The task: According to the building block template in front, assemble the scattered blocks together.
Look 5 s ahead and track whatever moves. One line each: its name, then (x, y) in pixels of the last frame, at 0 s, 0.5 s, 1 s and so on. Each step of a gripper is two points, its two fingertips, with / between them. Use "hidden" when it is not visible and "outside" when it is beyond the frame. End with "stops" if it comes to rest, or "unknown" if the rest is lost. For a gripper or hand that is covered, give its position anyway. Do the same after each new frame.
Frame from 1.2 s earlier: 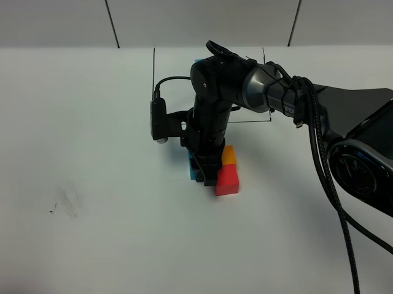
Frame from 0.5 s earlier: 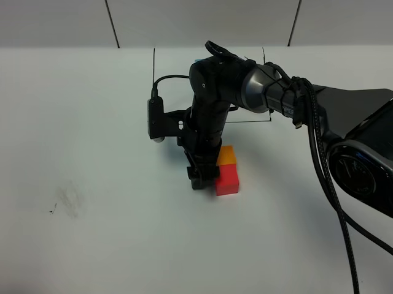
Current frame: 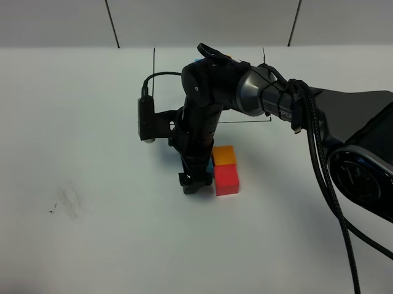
black robot gripper: (191, 192)/(195, 162) (184, 177)/(172, 172) (190, 157)/(188, 151) (221, 128)/(222, 123) (299, 126)/(298, 121) outside outside outside outside outside outside

